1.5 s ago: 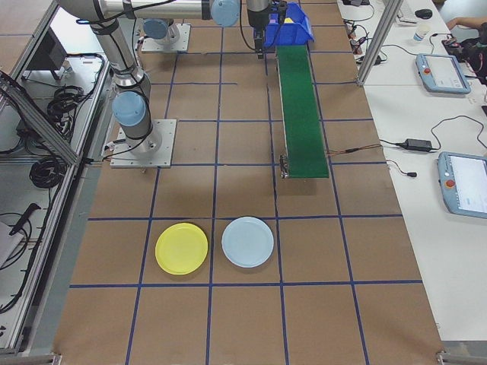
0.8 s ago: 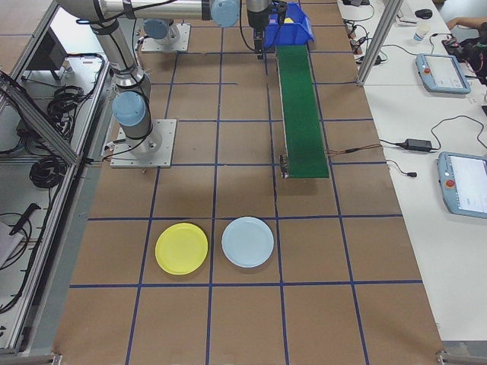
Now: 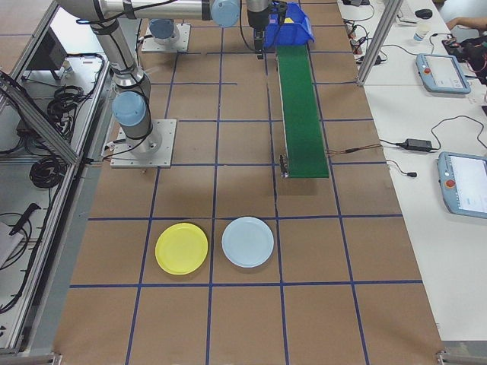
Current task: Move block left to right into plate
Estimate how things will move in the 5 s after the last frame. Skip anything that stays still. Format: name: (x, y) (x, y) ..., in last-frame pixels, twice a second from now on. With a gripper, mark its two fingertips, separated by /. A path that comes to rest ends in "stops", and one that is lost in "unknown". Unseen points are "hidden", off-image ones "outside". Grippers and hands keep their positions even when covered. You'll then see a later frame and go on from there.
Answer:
purple block: hidden hidden hidden hidden hidden hidden hidden hidden (294, 39) (296, 46) (298, 51)
right gripper: outside outside outside outside (288, 8)/(288, 4) outside outside outside (290, 41)/(290, 33) (291, 38)/(292, 31) (292, 31)/(292, 25)

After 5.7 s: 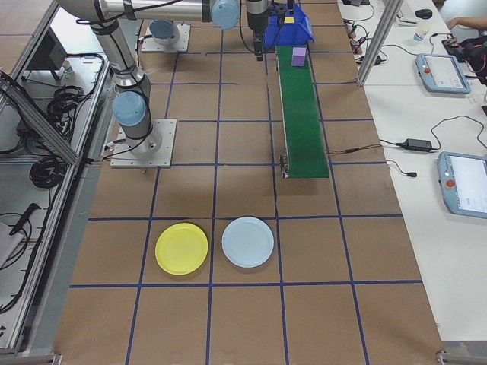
purple block: (299, 57) (300, 61) (300, 65) (301, 70) (301, 74) (302, 79) (303, 84) (303, 89) (304, 93) (305, 98) (306, 104)
yellow block: (288, 23) (289, 23) (290, 22) (293, 19) (297, 11) (302, 4) (300, 18) (299, 33) (295, 47) (290, 59) (290, 65)
right gripper: (291, 14)/(291, 9) (290, 17)/(290, 12) (289, 20)/(289, 15) (291, 19)/(291, 14) (295, 13)/(295, 8) (300, 7)/(299, 2) (299, 21)/(298, 15) (297, 35)/(297, 28) (297, 41)/(296, 34) (298, 37)/(297, 30) outside

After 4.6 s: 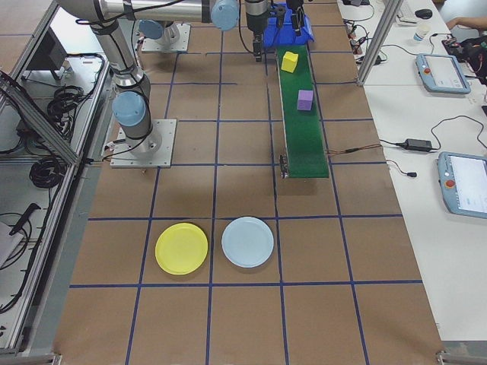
purple block: (305, 100) (306, 105) (307, 111) (308, 117) (308, 122) (309, 128) (310, 134) (310, 140) (311, 144) (311, 147) (306, 159)
yellow block: (289, 62) (290, 66) (291, 71) (292, 75) (292, 79) hidden hidden hidden hidden (297, 105) (297, 109)
left gripper: (258, 62)/(258, 57) (258, 62)/(258, 57) (259, 62)/(259, 57) (259, 62)/(259, 58) (261, 65)/(261, 61) (281, 93)/(280, 86) (300, 120)/(299, 112) (320, 148)/(317, 138) (319, 152)/(317, 142) (318, 156)/(316, 146) (313, 168)/(311, 158)

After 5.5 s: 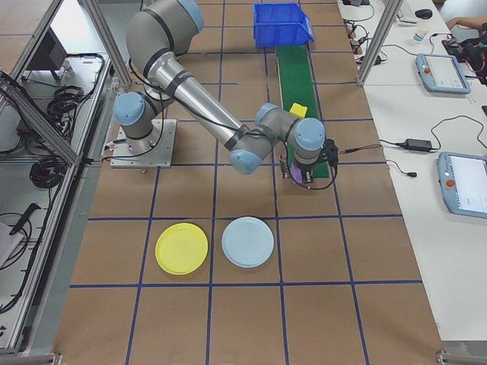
purple block: (299, 172) (282, 195) (265, 219) (251, 238) stops
yellow block: (298, 114) (298, 119) (299, 125) (299, 131) (300, 137) (301, 143) (301, 149) (302, 153) (302, 155) (291, 164) (255, 189)
left gripper: (307, 182)/(306, 171) (287, 205)/(286, 194) (267, 228)/(266, 217) (255, 240)/(255, 228) (280, 202)/(278, 192) (294, 177)/(292, 167) (299, 165)/(299, 154) (302, 161)/(302, 150) (303, 163)/(302, 152) (292, 174)/(291, 162) (254, 200)/(255, 189)

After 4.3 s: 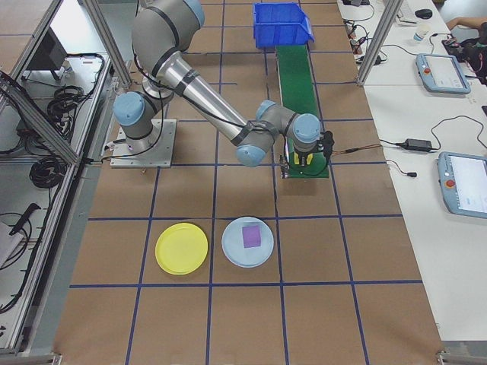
yellow block: (303, 156) (267, 181) (231, 206) (203, 226) (186, 240) stops
left gripper: (304, 165)/(303, 154) (266, 192)/(266, 180) (228, 218)/(230, 207) (197, 242)/(201, 230) (177, 261)/(183, 248) (197, 248)/(200, 237) (222, 213)/(223, 204) (246, 156)/(245, 149) (249, 118)/(249, 112) (252, 81)/(253, 75) (253, 64)/(253, 60)

